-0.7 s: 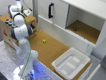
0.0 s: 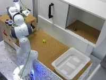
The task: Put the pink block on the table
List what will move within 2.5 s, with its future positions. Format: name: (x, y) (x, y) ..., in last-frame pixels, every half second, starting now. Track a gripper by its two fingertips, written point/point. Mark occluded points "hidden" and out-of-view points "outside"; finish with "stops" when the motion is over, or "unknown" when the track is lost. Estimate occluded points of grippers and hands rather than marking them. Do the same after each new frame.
pink block: hidden hidden hidden (28, 22) (35, 28) (45, 39)
gripper: (20, 19)/(18, 22) (20, 20)/(19, 21) (22, 18)/(21, 19) (29, 19)/(27, 20) (36, 25)/(34, 26) (47, 37)/(45, 37)

